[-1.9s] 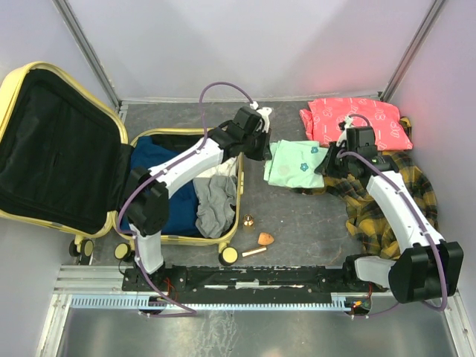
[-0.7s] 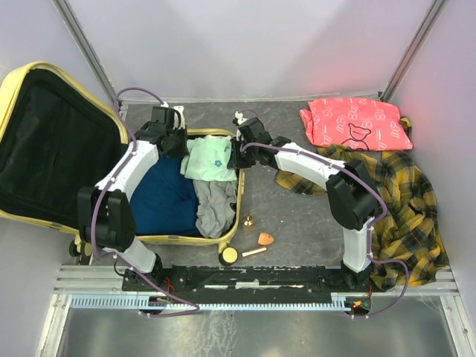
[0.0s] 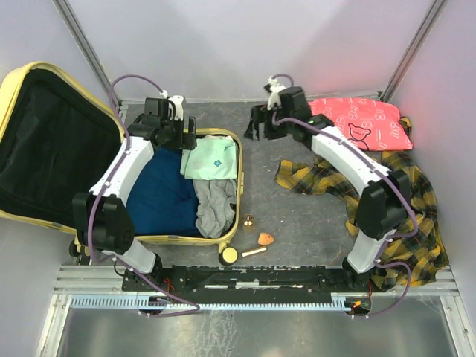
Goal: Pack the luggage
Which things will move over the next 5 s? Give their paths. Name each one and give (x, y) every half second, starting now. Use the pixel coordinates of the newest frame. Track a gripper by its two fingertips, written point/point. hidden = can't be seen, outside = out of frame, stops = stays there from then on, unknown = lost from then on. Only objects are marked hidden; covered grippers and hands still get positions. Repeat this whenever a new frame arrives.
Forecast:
pink bear-print garment: (357, 123) (357, 123) (357, 123) (353, 124) (351, 124) (351, 124) (351, 124) (351, 124) (348, 125) (323, 125) (311, 126)
robot's left gripper: (174, 142)/(195, 144) (177, 129)/(200, 133) (179, 128)/(202, 132) (216, 126)/(236, 131) (256, 121)/(275, 122) (284, 130)/(300, 129) (290, 137)/(302, 135) (302, 139)/(306, 138) (299, 132)/(299, 132) (263, 117)/(263, 117) (254, 118)/(271, 117)
robot's right gripper: (246, 135)/(263, 132) (302, 121)/(322, 115) (306, 130)/(324, 124) (285, 137)/(300, 136) (304, 112)/(319, 112) (356, 117)/(373, 120) (355, 124)/(372, 127) (357, 125)/(374, 128) (357, 127)/(374, 130) (363, 123)/(382, 128) (343, 133)/(361, 141)

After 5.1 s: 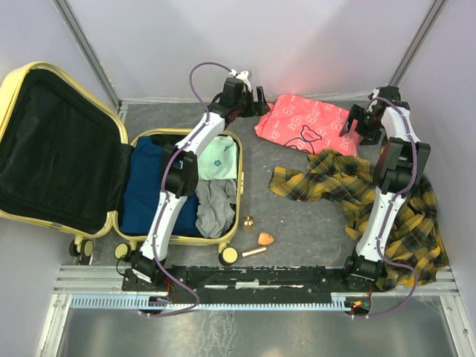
pink bear-print garment: (311, 126) (311, 126) (310, 122) (302, 106) (257, 90) (185, 139) (172, 179) (176, 180) stops
robot's left gripper: (253, 111)/(270, 110) (262, 124)/(277, 123) (275, 123)/(275, 123) (273, 91)/(273, 91) (212, 80)/(212, 80) (137, 132)/(137, 132) (130, 179)/(130, 179) (131, 187)/(131, 187) (124, 187)/(139, 187) (109, 146)/(132, 154) (176, 162)/(186, 180)
robot's right gripper: (341, 135)/(359, 143) (342, 141)/(361, 149) (341, 138)/(341, 138) (336, 112)/(336, 112) (294, 99)/(294, 99) (225, 142)/(225, 142) (206, 184)/(206, 184) (215, 192)/(215, 192) (213, 192)/(228, 182) (232, 180)/(244, 163) (269, 207)/(277, 185)

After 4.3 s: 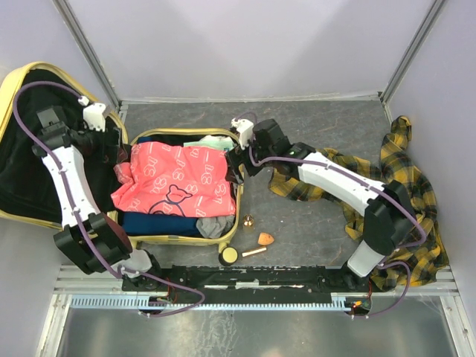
gold-capped cosmetic bottle: (248, 222) (248, 222) (248, 222) (248, 222) (248, 222) (248, 222) (251, 208) (233, 212) (227, 221) (220, 218) (220, 217)
robot's left gripper: (102, 150)/(126, 155) (157, 153)/(171, 168) (197, 182)/(201, 205) (192, 173)/(203, 196) (186, 171)/(201, 191) (186, 169)/(201, 189) (183, 163)/(200, 180) (162, 151)/(183, 157) (158, 150)/(180, 155) stops
robot's right gripper: (226, 179)/(242, 165) (257, 190)/(267, 170) (278, 226)/(283, 204) (256, 231)/(259, 208) (245, 233)/(245, 214) (243, 226)/(243, 216) (246, 213)/(246, 203) (225, 215)/(226, 205) (217, 225)/(218, 216) (213, 235)/(214, 214) (231, 217)/(232, 207)

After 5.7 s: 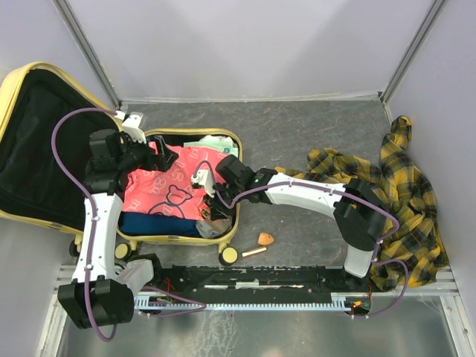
orange makeup sponge: (266, 239) (266, 239) (266, 239) (266, 239) (262, 236) (240, 216) (210, 225) stops
robot's right gripper: (210, 220)/(211, 217) (213, 230)/(213, 220) (263, 235)/(262, 216) (265, 242)/(264, 229) (261, 238)/(261, 235) (232, 212)/(232, 209) (203, 230)/(204, 218) (230, 222)/(230, 202) (264, 255)/(262, 238) (252, 261)/(248, 247) (252, 256)/(250, 248)

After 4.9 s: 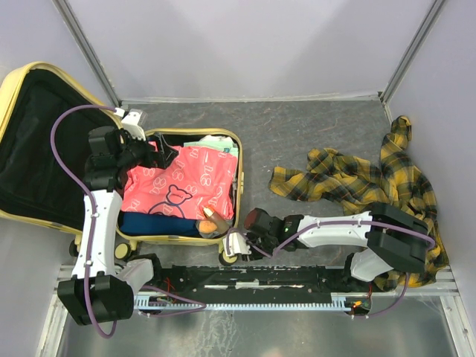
slim rose-gold tube: (253, 254) (253, 240) (223, 213) (218, 210) (219, 210) (219, 210) (219, 210) (219, 210) (219, 210) (219, 210) hidden
yellow hard-shell suitcase: (119, 165) (119, 165) (119, 165) (119, 165) (119, 165) (119, 165) (119, 165) (120, 164) (144, 167) (168, 173) (176, 187)
robot's left gripper: (156, 147)/(177, 151) (156, 147)/(177, 151) (156, 147)/(177, 151) (147, 137)/(170, 141) (81, 99)/(117, 105) outside/(33, 110) outside/(10, 120) (11, 113)/(11, 113) (66, 89)/(66, 89) (154, 83)/(154, 83) (163, 87)/(178, 92)
robot's right gripper: (252, 257)/(250, 248) (250, 238)/(250, 236) (221, 210)/(222, 208) (214, 202)/(222, 193) (220, 186)/(234, 173) (219, 169)/(235, 156) (213, 154)/(230, 140) (214, 156)/(231, 143) (214, 156)/(231, 144) (220, 155)/(238, 144) (234, 153)/(253, 145)

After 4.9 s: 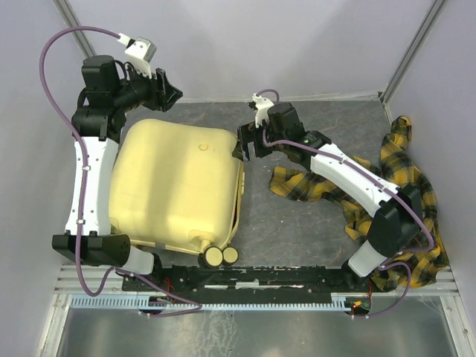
yellow hard-shell suitcase: (176, 187) (175, 187) (178, 188) (197, 186) (210, 185) stops
yellow and black plaid shirt: (378, 204) (378, 204) (378, 204) (378, 204) (378, 204) (378, 204) (384, 203) (390, 201) stops
robot's left gripper: (166, 86)/(181, 92) (96, 135)/(113, 131) (95, 208)/(109, 208) (123, 219)/(134, 223) (141, 209)/(152, 211) (143, 203)/(153, 206) (144, 201)/(154, 203) (144, 198)/(154, 200) stops
robot's right gripper: (233, 154)/(252, 146) (239, 145)/(258, 137) (232, 107)/(251, 109) (230, 59)/(243, 76) (255, 108)/(273, 110) (301, 191)/(310, 183) (307, 194)/(317, 188) (330, 159)/(346, 159) (292, 180)/(301, 185) (274, 196)/(278, 198) (276, 193)/(276, 193)

